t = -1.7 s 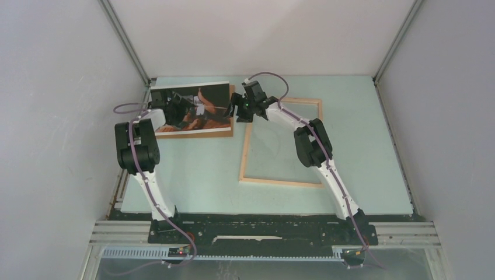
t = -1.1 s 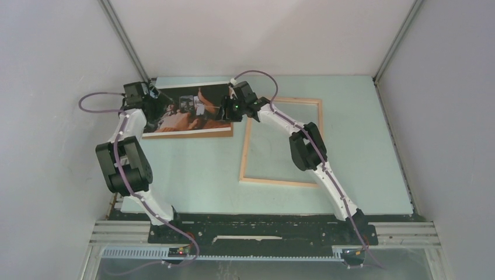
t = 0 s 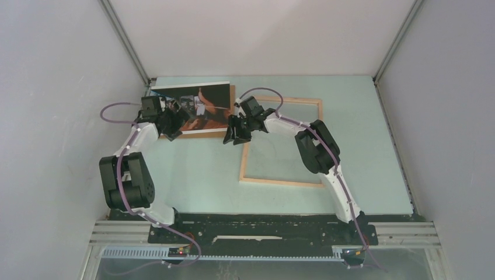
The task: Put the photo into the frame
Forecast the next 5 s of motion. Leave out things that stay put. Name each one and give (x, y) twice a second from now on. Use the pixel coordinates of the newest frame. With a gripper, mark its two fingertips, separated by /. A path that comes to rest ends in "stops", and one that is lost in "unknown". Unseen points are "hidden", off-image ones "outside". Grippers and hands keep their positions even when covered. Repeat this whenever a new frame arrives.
wooden picture frame: (284, 141) (289, 141) (294, 140) (298, 140) stops
robot's left gripper: (182, 132)/(194, 118) (190, 135)/(199, 118) (155, 120)/(167, 105) (137, 132)/(154, 121) (136, 132)/(152, 121) (142, 133)/(157, 122) (144, 131)/(157, 118) (145, 121)/(156, 107) (145, 129)/(156, 113) stops
robot's right gripper: (225, 143)/(234, 144) (244, 139)/(254, 141) (229, 121)/(238, 124) (223, 125)/(230, 126) (219, 124)/(226, 125) (220, 125)/(227, 127) (219, 124)/(225, 126) (219, 125)/(225, 126) (220, 125)/(227, 127) (229, 131)/(241, 133) (229, 121)/(242, 123)

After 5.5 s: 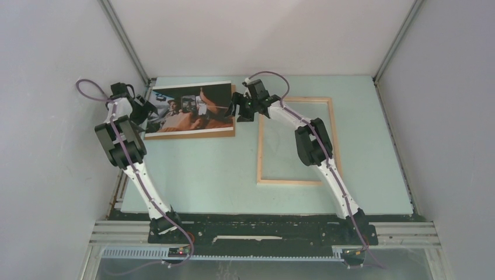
printed photo: (190, 108) (192, 115) (193, 117) (193, 118) (192, 127) (192, 130) (191, 130) (187, 132) stops
brown backing board: (191, 112) (193, 118) (195, 121) (196, 122) (193, 131) (192, 134) (192, 134) (187, 136) stops
robot's left gripper: (145, 130)/(157, 115) (150, 139)/(160, 123) (150, 142)/(160, 125) (147, 139)/(159, 122) (151, 146)/(166, 131) (196, 143)/(211, 131) (210, 134)/(222, 119) (212, 138)/(226, 125) (204, 150)/(218, 137) (212, 153)/(226, 141) (212, 153)/(226, 141)
robot's right gripper: (225, 117)/(237, 121) (227, 121)/(238, 125) (232, 132)/(244, 134) (232, 132)/(244, 134) (230, 143)/(241, 145) (233, 144)/(244, 147) (235, 112)/(244, 116) (227, 136)/(233, 138) (226, 138)/(234, 140) (229, 104)/(237, 108) (226, 102)/(233, 107)

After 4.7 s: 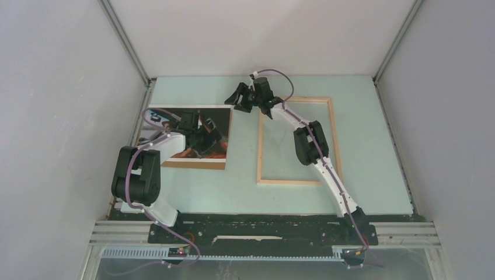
printed photo: (186, 132) (186, 132) (186, 132) (186, 132) (188, 134) (223, 122) (283, 100) (302, 115) (300, 141) (293, 145) (296, 145)
robot's left gripper: (212, 153)/(226, 141) (212, 153)/(226, 141) (210, 152)/(223, 138) (209, 147)/(220, 132) (205, 143)/(219, 129) (192, 135)/(208, 125) (191, 141)/(207, 133) (194, 147)/(211, 140) (195, 151)/(211, 144) (196, 157)/(213, 150) (196, 157)/(212, 150)
robot's right gripper: (226, 103)/(235, 107) (227, 102)/(234, 107) (226, 103)/(230, 108) (224, 102)/(226, 104) (221, 106)/(221, 106) (237, 85)/(237, 85) (328, 57)/(328, 57) (299, 67)/(299, 67) (269, 135)/(269, 135) (249, 169)/(249, 169) (260, 172)/(260, 172)

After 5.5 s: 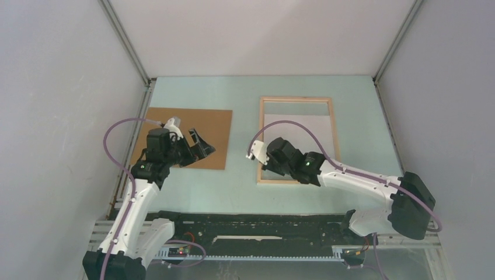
printed photo: (299, 144) (299, 132) (299, 133) (299, 138) stops
brown backing board: (185, 137) (185, 137) (185, 137) (185, 137) (185, 137) (185, 137) (185, 137) (186, 136) (186, 136) (199, 130) (212, 131)
robot's left gripper: (197, 156)/(213, 149) (196, 157)/(213, 150) (196, 158)/(212, 151) (197, 160)/(213, 152) (198, 161)/(214, 152) (201, 179)/(212, 162) (197, 176)/(203, 157) (197, 174)/(203, 155) (199, 168)/(207, 151) (200, 167)/(211, 151) (201, 168)/(212, 153)
robot's right gripper: (273, 161)/(273, 161) (271, 152)/(271, 152) (270, 154)/(271, 147) (265, 170)/(275, 150) (253, 147)/(272, 141) (228, 108)/(244, 110) (222, 105)/(235, 108) (223, 99)/(234, 105) (222, 105)/(232, 110) (240, 110)/(249, 114) (257, 124)/(264, 129)

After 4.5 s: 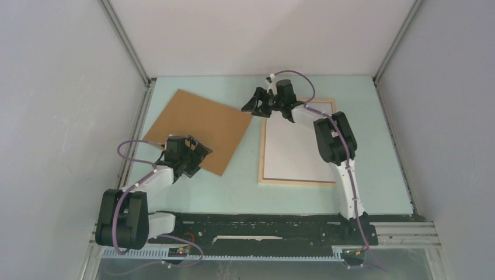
brown backing board: (200, 129) (213, 131) (221, 133) (221, 133) (220, 132) (223, 125) (260, 100) (301, 94) (322, 109) (336, 104) hidden
robot's left gripper: (200, 167)/(211, 151) (201, 168)/(213, 153) (213, 172)/(223, 158) (213, 174)/(223, 160) (212, 175)/(223, 161) (211, 176)/(222, 163) (204, 170)/(218, 160) (203, 172)/(217, 163) (204, 170)/(219, 162) stops
robot's right gripper: (241, 110)/(249, 114) (258, 126)/(265, 131) (267, 143)/(273, 150) (272, 134)/(275, 140) (268, 131)/(268, 134) (265, 124)/(265, 124) (301, 98)/(301, 98) (346, 98)/(346, 98) (356, 96)/(356, 96) (345, 74)/(345, 74) (316, 68)/(316, 68)

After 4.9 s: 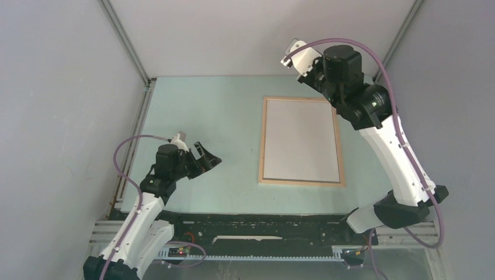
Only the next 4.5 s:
brown backing board: hidden hidden hidden (316, 111) (314, 114) (311, 123) (307, 131) (306, 133) (306, 133) (301, 132)
robot's left gripper: (205, 168)/(220, 160) (205, 168)/(220, 160) (205, 168)/(220, 160) (205, 168)/(220, 161) (205, 169)/(220, 161) (204, 170)/(219, 163) (205, 171)/(220, 163) (211, 167)/(224, 159) (237, 164)/(251, 157) (258, 162)/(272, 156)
robot's right gripper: (317, 67)/(317, 67) (307, 84)/(307, 84) (289, 92)/(289, 92) (281, 109)/(281, 109) (277, 123)/(277, 123) (274, 139)/(275, 128) (270, 161)/(276, 140) (285, 146)/(304, 137) (344, 131)/(358, 145) (331, 144)/(340, 156)

